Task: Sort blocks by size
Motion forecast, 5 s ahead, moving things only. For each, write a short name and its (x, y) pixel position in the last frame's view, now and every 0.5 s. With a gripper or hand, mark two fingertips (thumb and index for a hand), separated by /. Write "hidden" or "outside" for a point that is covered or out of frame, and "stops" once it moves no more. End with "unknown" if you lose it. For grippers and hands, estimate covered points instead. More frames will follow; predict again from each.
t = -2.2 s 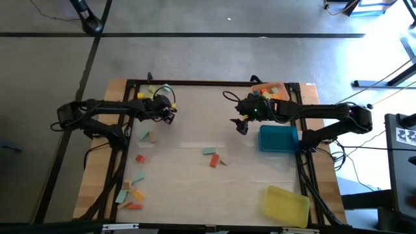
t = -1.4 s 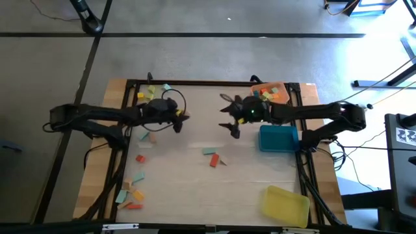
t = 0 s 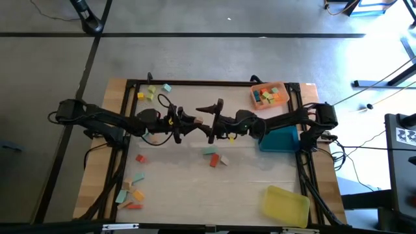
tan wooden cube: (199, 120) (198, 119) (203, 122) hidden hidden hidden hidden hidden (257, 93) stops
robot's left gripper: (201, 122)/(201, 125) (201, 120)/(201, 125) (196, 118)/(196, 125) (188, 123)/(189, 130) (188, 123)/(189, 130) (188, 123)/(189, 130) (188, 123)/(189, 130) (188, 118)/(190, 126) (167, 90)/(176, 98) (156, 91)/(164, 95) (152, 94)/(158, 97)
robot's right gripper: (193, 122)/(196, 109) (194, 120)/(195, 115) (199, 119)/(201, 114) (233, 94)/(236, 89) (255, 87)/(259, 84) (258, 94)/(262, 91) (251, 96)/(258, 90) (226, 124)/(229, 113) (224, 135)/(226, 124) stops

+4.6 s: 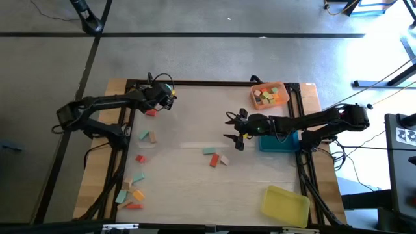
lime green cube: hidden hidden hidden hidden hidden hidden hidden hidden (192, 115) (197, 119) (202, 125)
robot's left gripper: (155, 92)/(163, 96) (151, 94)/(157, 97) (152, 98)/(156, 99) (165, 107)/(168, 109) (167, 106)/(170, 109) (161, 104)/(168, 110) (162, 106)/(169, 111) (165, 109)/(171, 113) (181, 111)/(184, 114) (202, 118)/(203, 123) (205, 125)/(205, 130)
robot's right gripper: (223, 134)/(225, 124) (224, 135)/(226, 124) (224, 135)/(226, 124) (224, 135)/(226, 124) (224, 135)/(226, 124) (225, 135)/(227, 124) (224, 135)/(227, 124) (225, 135)/(227, 125) (224, 135)/(226, 125) (217, 131)/(219, 118) (206, 134)/(206, 122)

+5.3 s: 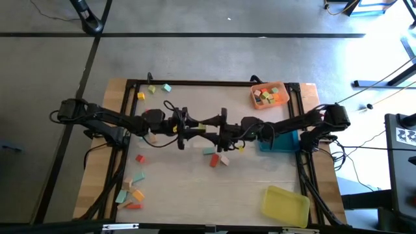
lime green cube: (202, 126) hidden hidden (230, 103) hidden hidden hidden hidden (272, 94) stops
robot's left gripper: (205, 127)/(205, 132) (205, 129)/(205, 134) (204, 125)/(203, 134) (182, 111)/(186, 119) (181, 112)/(185, 120) (181, 113)/(185, 120) (181, 112)/(185, 119) (176, 97)/(182, 103) (157, 84)/(164, 87) (154, 85)/(155, 85) (149, 87)/(149, 87)
robot's right gripper: (199, 134)/(200, 122) (199, 134)/(198, 128) (200, 134)/(200, 128) (236, 95)/(239, 90) (260, 88)/(264, 85) (269, 90)/(276, 87) (254, 96)/(262, 89) (229, 125)/(233, 115) stops

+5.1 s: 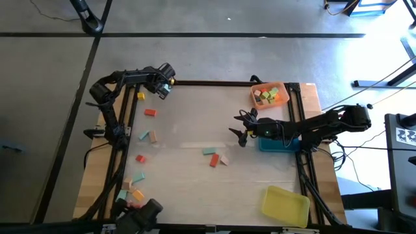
lime green cube: hidden hidden hidden hidden hidden hidden hidden (194, 111) (203, 117) (207, 121) (208, 125)
robot's left gripper: (150, 88)/(150, 88) (162, 101)/(162, 101) (170, 102)/(170, 102) (164, 97)/(169, 102) (161, 98)/(167, 103) (160, 101)/(167, 108) (164, 104)/(166, 107) (187, 109)/(189, 113) (205, 118)/(206, 123) (211, 127)/(210, 132) (211, 127)/(210, 132)
robot's right gripper: (229, 128)/(234, 118) (229, 129)/(234, 118) (230, 129)/(234, 118) (230, 132)/(234, 121) (230, 132)/(234, 121) (230, 132)/(234, 121) (230, 132)/(234, 121) (225, 129)/(228, 116) (215, 128)/(218, 114) (206, 127)/(210, 114) (205, 127)/(207, 121)

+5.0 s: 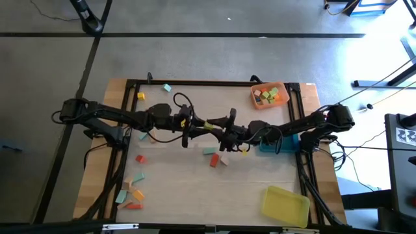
lime green cube: (208, 125) (223, 109) (237, 93) hidden hidden hidden hidden hidden (268, 91) stops
hand on the left: outside outside outside outside (17, 18)/(16, 21) (69, 12)/(70, 20) outside outside (193, 9)/(195, 26) (197, 24)/(197, 35) (201, 38)/(198, 44)
hand on the right: outside outside outside outside outside outside outside outside (236, 11)/(240, 16) (259, 25)/(263, 30) (283, 40)/(285, 44)
robot's left gripper: (211, 127)/(210, 132) (208, 122)/(207, 130) (186, 111)/(190, 118) (186, 111)/(190, 118) (186, 111)/(190, 118) (186, 111)/(190, 118) (173, 103)/(179, 110) (161, 95)/(168, 99) (148, 90)/(153, 92) (139, 89)/(140, 90) (139, 94)/(139, 94)
robot's right gripper: (205, 127)/(207, 121) (208, 123)/(209, 118) (236, 94)/(239, 90) (257, 84)/(261, 80) (264, 85)/(269, 83) (265, 88)/(272, 85) (249, 98)/(257, 91) (238, 121)/(243, 111) (239, 124)/(244, 114) stops

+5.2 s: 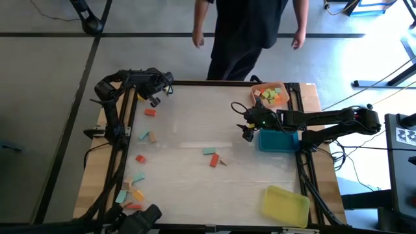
yellow cube: (140, 96) hidden hidden hidden hidden (178, 113) hidden hidden hidden hidden (206, 125)
hand on the left: (203, 44)/(199, 48) (198, 54)/(195, 58) (194, 62)/(192, 66) (196, 63)/(194, 68) stops
robot's left gripper: (141, 95)/(141, 95) (161, 104)/(161, 104) (174, 115)/(174, 115) (173, 107)/(174, 107) (166, 111)/(172, 116) (169, 112)/(175, 118) (170, 113)/(176, 118) (174, 115)/(177, 118) (192, 118)/(194, 123) (206, 123)/(206, 129) (209, 126)/(208, 131)
robot's right gripper: (237, 125)/(242, 114) (237, 125)/(242, 114) (237, 125)/(242, 114) (238, 125)/(242, 115) (238, 125)/(242, 114) (238, 125)/(242, 114) (238, 125)/(242, 114) (237, 124)/(241, 114) (224, 127)/(226, 115) (212, 132)/(215, 119) (207, 132)/(210, 119)

